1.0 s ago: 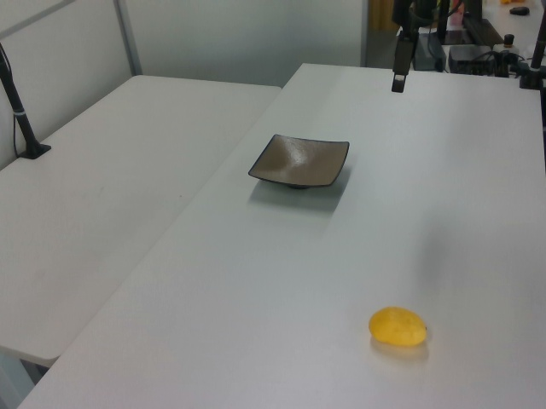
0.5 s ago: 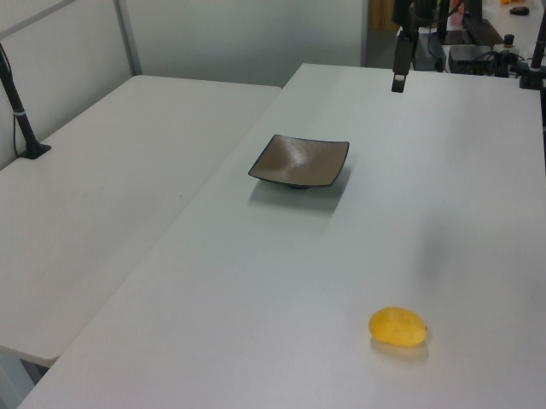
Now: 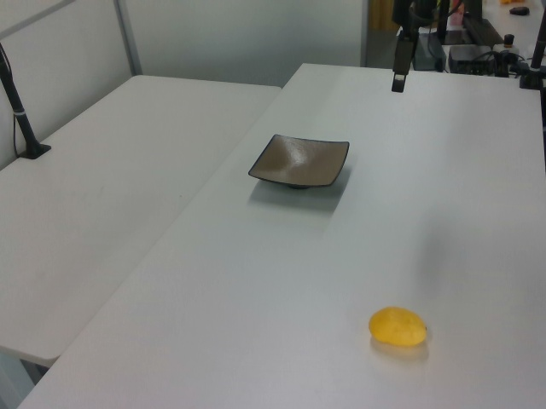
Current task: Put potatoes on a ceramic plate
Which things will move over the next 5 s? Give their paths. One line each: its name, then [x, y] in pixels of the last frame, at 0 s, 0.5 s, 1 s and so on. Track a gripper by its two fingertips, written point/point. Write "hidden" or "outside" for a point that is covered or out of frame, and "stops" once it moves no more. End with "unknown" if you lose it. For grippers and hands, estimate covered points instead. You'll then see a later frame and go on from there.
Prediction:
yellow potato: [398, 326] [398, 326] [398, 326] [398, 326] [398, 326] [398, 326] [398, 326] [398, 326] [398, 326] [398, 325] [397, 303]
gripper: [402, 76]/[396, 92] [408, 79]/[404, 96] [414, 94]/[410, 112] [423, 123]/[418, 142] [421, 170]/[416, 192] [418, 225]/[412, 253] [408, 268]/[403, 302] [410, 292]/[405, 328] [402, 306]/[397, 342] [398, 319]/[395, 344] [392, 309]/[388, 334]

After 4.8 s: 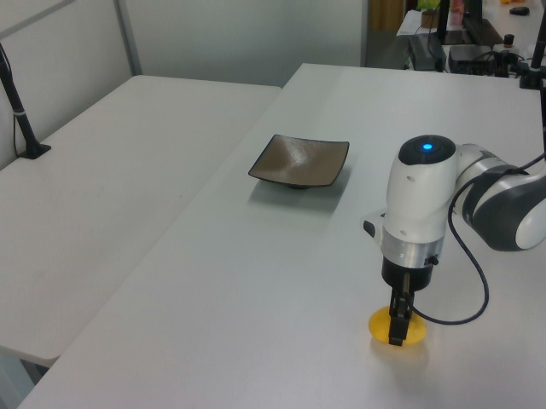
yellow potato: [398, 325] [394, 253] [399, 179] [412, 121] [404, 107] [361, 100] [322, 117] [301, 142] [296, 160] [295, 164] [294, 164]
gripper: [398, 319]/[396, 345] [385, 262]/[379, 283] [406, 172]/[400, 189] [411, 117]/[407, 131] [406, 109]/[405, 122] [361, 97]/[356, 109] [322, 113]/[315, 125] [301, 141]/[293, 153] [298, 155]/[290, 169] [297, 142]/[285, 160] [335, 93]/[323, 109]

